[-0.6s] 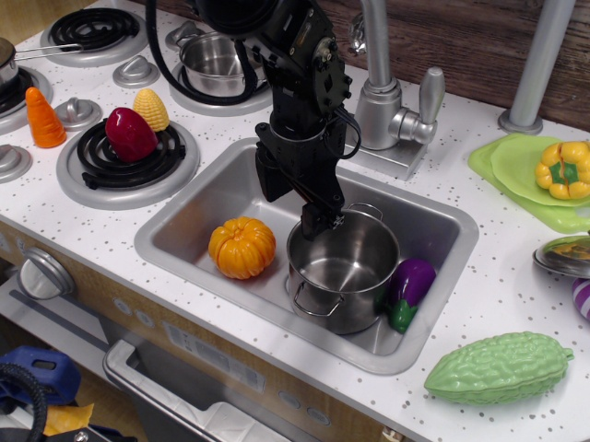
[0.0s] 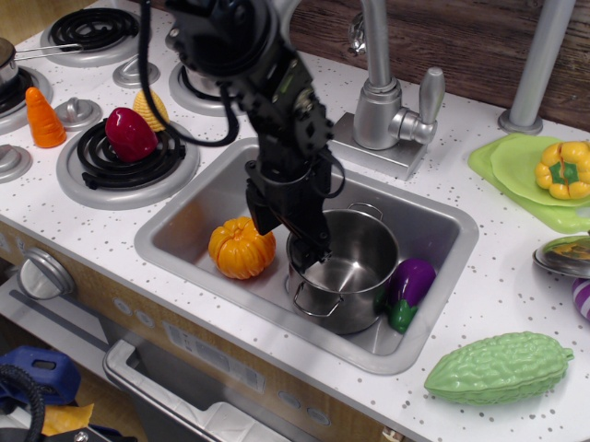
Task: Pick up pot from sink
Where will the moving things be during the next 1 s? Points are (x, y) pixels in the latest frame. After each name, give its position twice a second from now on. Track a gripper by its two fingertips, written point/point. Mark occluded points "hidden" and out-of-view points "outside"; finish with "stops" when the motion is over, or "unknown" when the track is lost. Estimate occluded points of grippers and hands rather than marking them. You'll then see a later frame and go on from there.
black robot gripper: (263, 232)/(301, 270) (262, 253)/(291, 279) (283, 257)/(290, 265)

